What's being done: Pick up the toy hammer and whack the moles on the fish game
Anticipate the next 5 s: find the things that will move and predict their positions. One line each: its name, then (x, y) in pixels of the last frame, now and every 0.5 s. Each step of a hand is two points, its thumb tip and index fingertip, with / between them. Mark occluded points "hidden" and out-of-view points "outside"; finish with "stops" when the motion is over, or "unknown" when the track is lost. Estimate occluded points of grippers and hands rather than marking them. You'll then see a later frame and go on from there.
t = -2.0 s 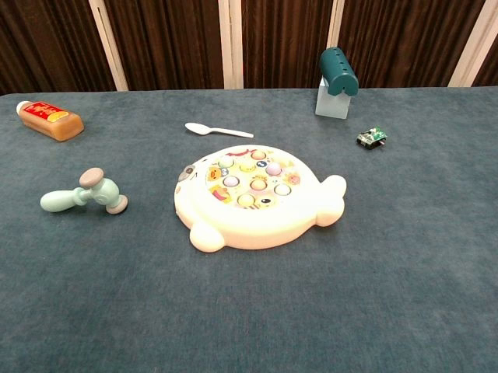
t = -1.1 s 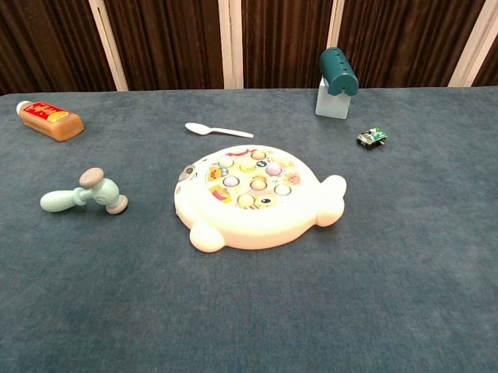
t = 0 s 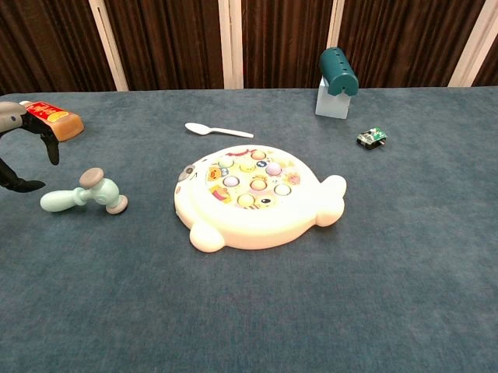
mint green toy hammer: (87, 194) (87, 194) (87, 194) (87, 194) (88, 193) (87, 191) (88, 184) (97, 179) (114, 155) (146, 127) (189, 123)
left five-fingered robot hand: (44, 184)/(55, 163) (68, 194)/(75, 176) (83, 200)/(90, 176) (88, 200)/(94, 178) (90, 200)/(95, 180) (90, 198)/(94, 178) (92, 191)/(94, 172) (102, 186)/(103, 166) (119, 162)/(119, 141) (153, 132)/(153, 110) (199, 127)/(197, 112)

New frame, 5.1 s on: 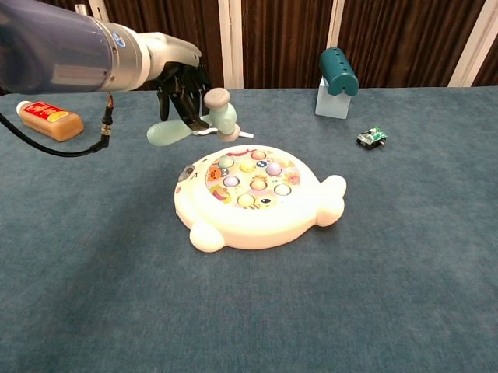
mint green toy hammer: (198, 123) (196, 131) (189, 133) (188, 144) (192, 143) (210, 133) (215, 145) (212, 151) (214, 148) (208, 128) (135, 132)
left five-fingered robot hand: (208, 126)/(206, 113) (209, 135)/(207, 121) (201, 137)/(199, 124) (200, 147)/(198, 134) (204, 146)/(202, 134) (222, 137)/(219, 124) (226, 148)/(224, 135) (225, 155)/(223, 141) (226, 151)/(224, 139) (220, 131)/(217, 117) (145, 138)/(145, 117)

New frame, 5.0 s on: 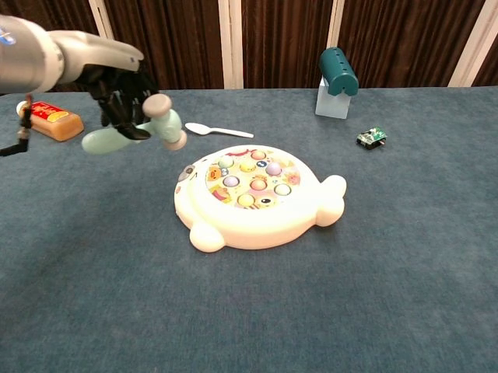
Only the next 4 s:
mint green toy hammer: (139, 130) (70, 171) (70, 198) (79, 206) stops
left five-fingered robot hand: (149, 135)/(149, 114) (79, 177)/(84, 157) (78, 204)/(87, 185) (86, 212)/(96, 193) (88, 214)/(98, 195) (83, 213)/(95, 193) (77, 212)/(95, 189) (63, 205)/(93, 175) outside

